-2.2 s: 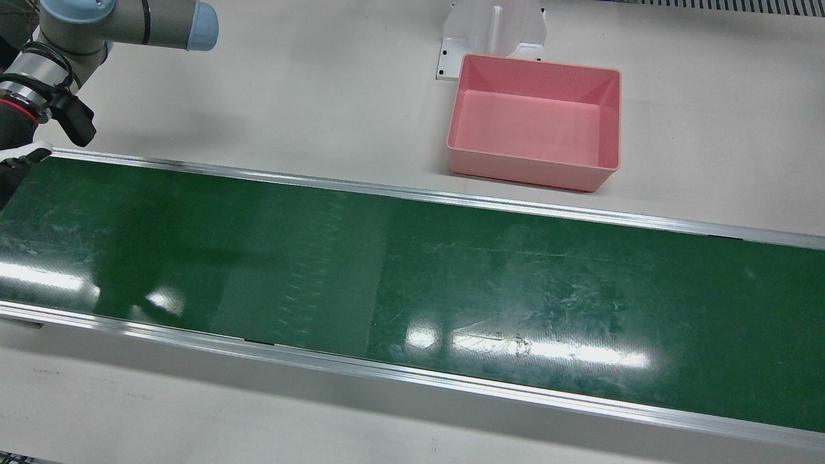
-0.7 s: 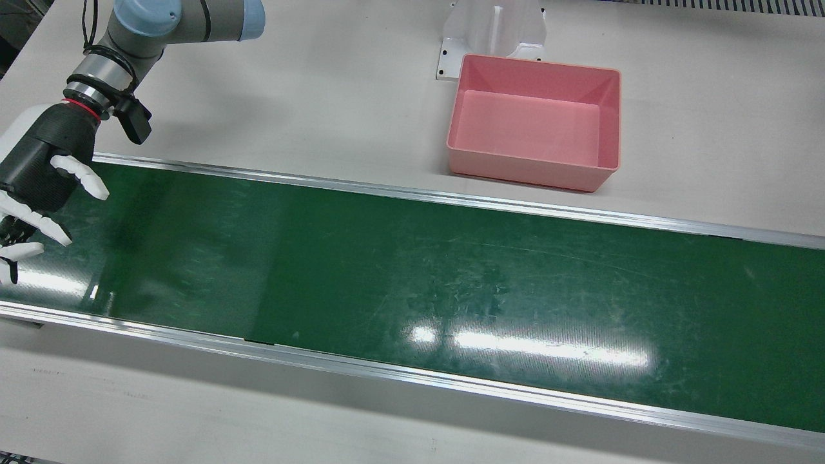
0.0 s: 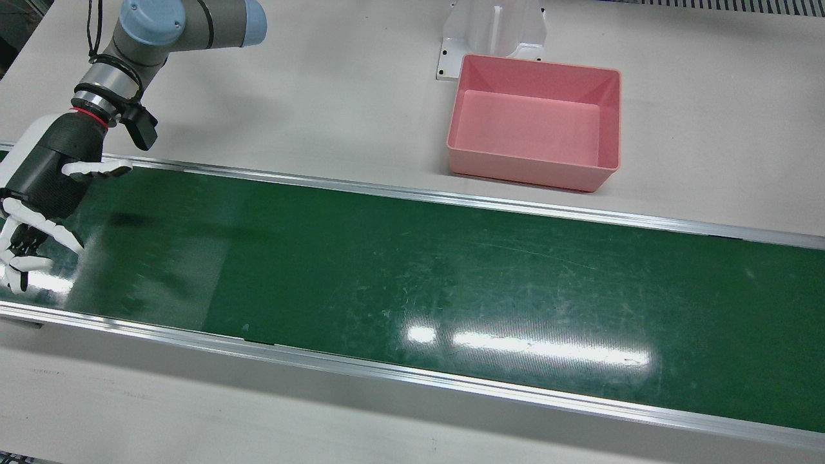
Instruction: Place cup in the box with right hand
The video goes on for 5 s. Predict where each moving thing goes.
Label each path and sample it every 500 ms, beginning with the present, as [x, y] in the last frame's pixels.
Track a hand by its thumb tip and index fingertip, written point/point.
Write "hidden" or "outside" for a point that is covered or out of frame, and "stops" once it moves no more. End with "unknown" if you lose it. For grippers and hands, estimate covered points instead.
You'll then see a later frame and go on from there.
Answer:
light blue plastic cup: hidden hidden [820, 339] [800, 333] [770, 324] [735, 316] [689, 309] [644, 303] [599, 297] [555, 290] [511, 284]
white and black five-fingered robot hand: [130, 168]/[81, 249] [129, 171]/[83, 257] [128, 175]/[85, 266] [131, 180]/[90, 270] [136, 184]/[97, 273] [139, 186]/[100, 274] [138, 191]/[101, 274] [132, 212]/[108, 275] [127, 233]/[116, 277] [143, 216]/[121, 274] [160, 197]/[126, 271]

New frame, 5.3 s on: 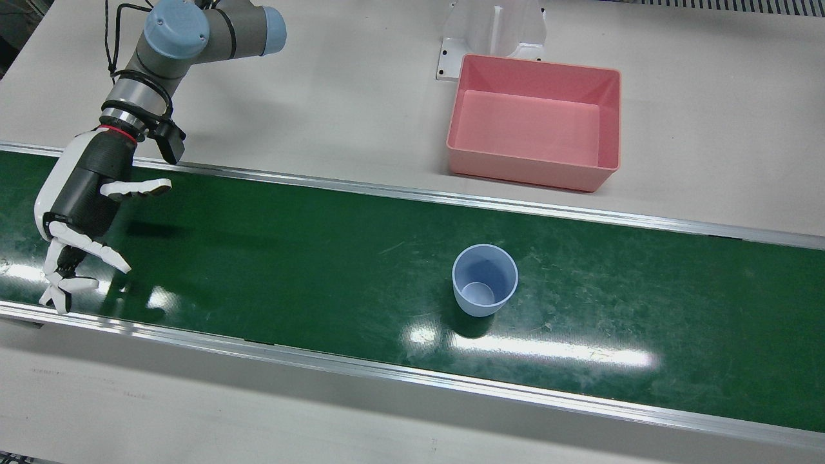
light blue plastic cup: [485, 280] [443, 274] [402, 268] [361, 263] [320, 257] [283, 252] [246, 247] [212, 243] [183, 238] [161, 230] [139, 221]
white and black five-fingered robot hand: [170, 186]/[129, 269] [173, 189]/[131, 271] [176, 192]/[134, 273] [183, 199]/[140, 280] [192, 209]/[149, 291] [197, 205]/[154, 287] [201, 202]/[160, 284] [203, 201]/[161, 284] [199, 197]/[154, 282] [187, 191]/[136, 273] [175, 185]/[119, 265]

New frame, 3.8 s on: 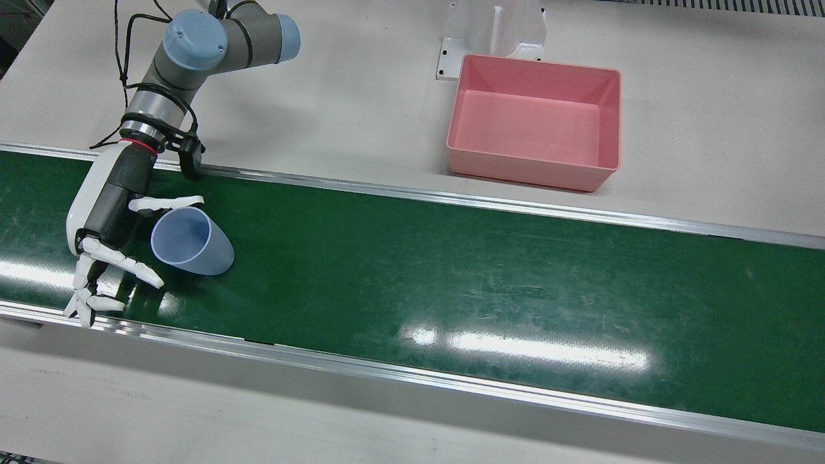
light blue plastic cup: [192, 241] [170, 233] [148, 225] [127, 216] [274, 130] [420, 44] [453, 65] [478, 93] [510, 106] [546, 110] [570, 110]
white and black five-fingered robot hand: [204, 200]/[161, 285] [192, 194]/[143, 277] [180, 188]/[126, 268] [168, 181]/[110, 260] [283, 96]/[273, 168] [397, 12]/[436, 77] [444, 9]/[477, 83] [485, 11]/[511, 96] [432, 30]/[446, 122] [324, 59]/[323, 156] [193, 97]/[173, 198]

